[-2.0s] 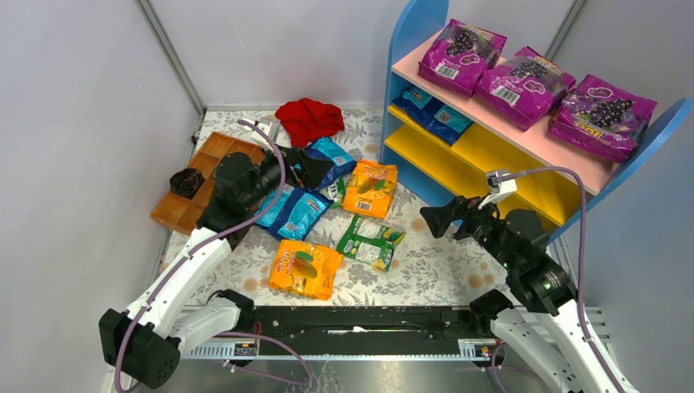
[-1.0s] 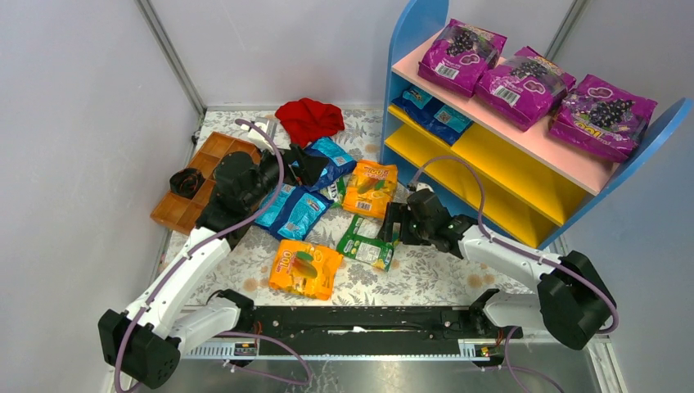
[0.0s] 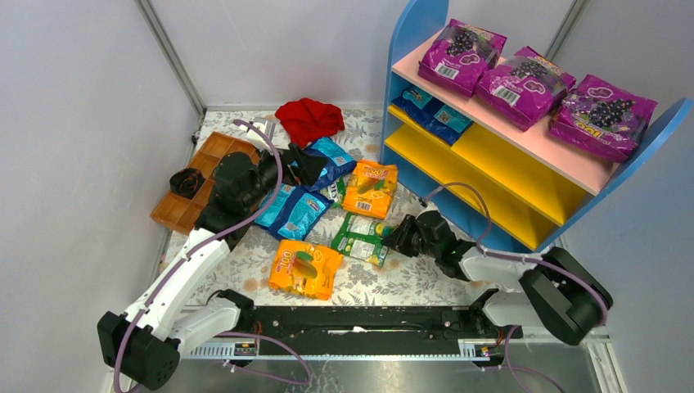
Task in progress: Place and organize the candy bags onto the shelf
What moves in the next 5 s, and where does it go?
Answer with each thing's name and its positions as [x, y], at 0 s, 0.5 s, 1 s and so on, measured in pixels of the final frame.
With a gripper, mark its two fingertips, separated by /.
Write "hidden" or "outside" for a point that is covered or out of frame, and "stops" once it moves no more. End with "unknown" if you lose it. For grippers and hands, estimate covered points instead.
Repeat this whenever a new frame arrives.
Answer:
green candy bag: [362, 239] [381, 223] [398, 188] [369, 213] [373, 251] [373, 251] [373, 246] [373, 244] [377, 239] [383, 239] hidden
robot's left gripper: [301, 152]/[327, 157] [301, 152]/[327, 157] [300, 152]/[326, 157] [300, 152]/[326, 157] [300, 152]/[326, 156] [298, 153]/[324, 157] [272, 157]/[301, 150] [263, 159]/[293, 149] stops
robot's right gripper: [382, 241]/[385, 242] [396, 235]/[396, 235] [408, 185]/[408, 185] [385, 197]/[385, 197] [382, 238]/[387, 231] [374, 239]/[401, 223] [344, 281]/[363, 256] [360, 274]/[367, 252] [373, 257]/[376, 250] [376, 243]/[376, 243] [385, 200]/[385, 200]

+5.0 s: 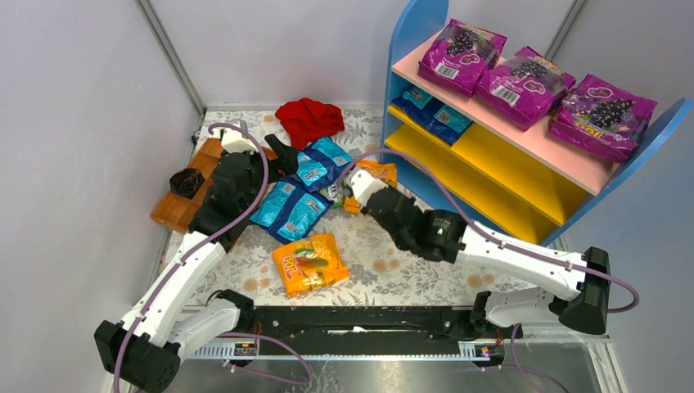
green candy bag: hidden [402, 167] [395, 134] [392, 130] [399, 144] hidden hidden [413, 139] stops
robot's right gripper: [387, 191]/[387, 191] [400, 146]/[400, 146] [415, 135]/[415, 135] [415, 130]/[415, 130] [413, 147]/[413, 147] [414, 154]/[415, 152] [404, 164]/[414, 145] [402, 152]/[402, 152] [407, 146]/[407, 146] [406, 149]/[411, 141] [360, 188]/[383, 162]

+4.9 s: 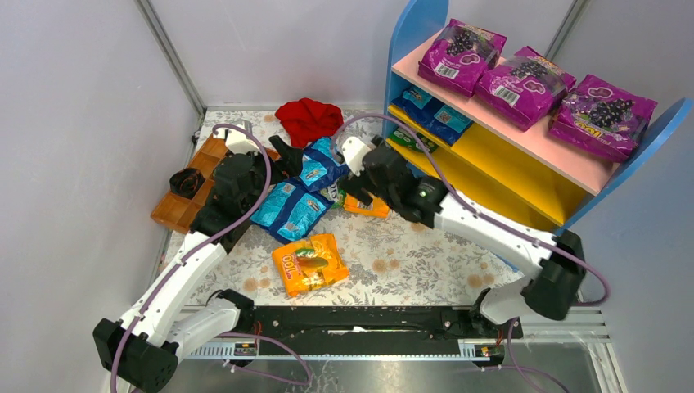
orange candy bag with barcode: [371, 189] [371, 189] [371, 189] [372, 185] [376, 183] [387, 188] [399, 191] [410, 189] [420, 187] [414, 177] [407, 170]
robot's right gripper: [361, 182]/[383, 156] [375, 236]/[398, 215] [369, 226]/[382, 200] [368, 212]/[374, 191] [373, 202]/[374, 200] [385, 197]/[385, 197] [402, 193]/[402, 193] [413, 190]/[413, 190] [424, 189]/[424, 189] [414, 171]/[414, 171] [403, 171]/[408, 163]

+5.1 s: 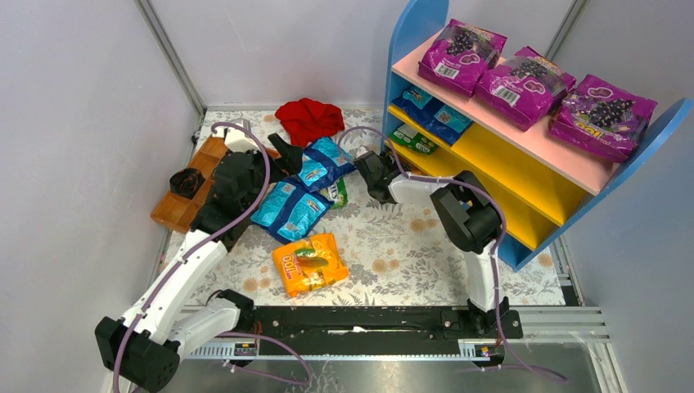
orange candy bag with mango picture: [310, 265] [310, 265] [310, 265] [309, 267] [312, 269] [333, 260] [360, 246] [384, 234] [384, 232] [385, 227] [390, 219]
robot's right gripper: [398, 179]/[408, 166] [355, 232]/[379, 214] [320, 246]/[340, 244] [318, 250]/[332, 251] [323, 254]/[324, 254] [353, 241]/[353, 241] [383, 228]/[383, 228] [365, 226]/[393, 212] [350, 242]/[374, 224] [370, 240]/[385, 222] [380, 236]/[387, 227]

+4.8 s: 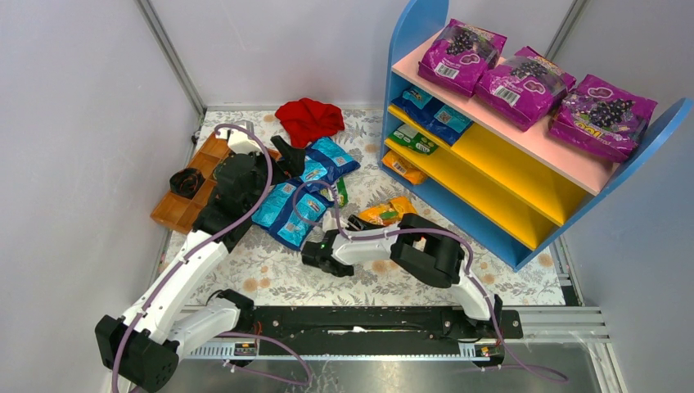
orange candy bag with mango picture: [388, 219] [395, 218] [413, 215] [434, 203] [445, 199] hidden hidden hidden hidden hidden hidden
robot's right gripper: [376, 237]/[385, 226] [389, 231]/[393, 226] [406, 224]/[408, 219] [428, 202]/[431, 198] [442, 201]/[446, 196] [426, 211]/[439, 198] [435, 204]/[436, 204] [434, 193]/[434, 192] [426, 204]/[436, 191] [439, 210]/[445, 201] [451, 205]/[452, 204]

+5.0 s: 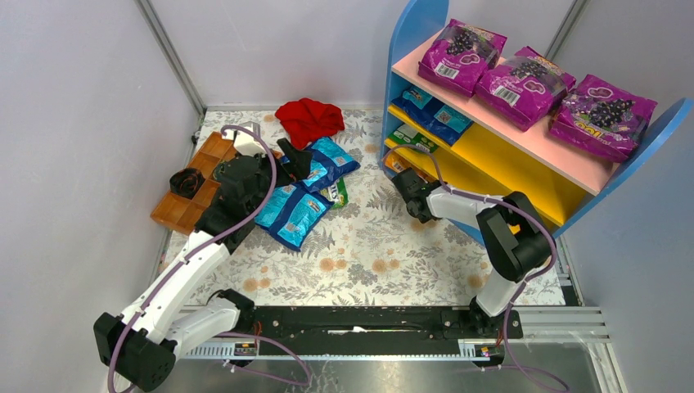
blue candy bag: [327, 164] [327, 164] [327, 164] [327, 164] [327, 164] [327, 164] [323, 165] [322, 163] [324, 161] [340, 176] [350, 194]
robot's left gripper: [281, 159]/[310, 152] [281, 159]/[310, 152] [279, 159]/[307, 152] [271, 157]/[300, 148] [272, 153]/[300, 145] [271, 156]/[301, 149] [252, 156]/[284, 148] stops
robot's right gripper: [452, 205]/[453, 204] [439, 212]/[448, 199] [374, 208]/[401, 194] [337, 194]/[364, 184] [313, 187]/[339, 177] [304, 209]/[326, 202] [313, 190]/[337, 179] [310, 200]/[326, 177] [311, 186]/[320, 168] [332, 184]/[332, 184] [354, 199]/[354, 199]

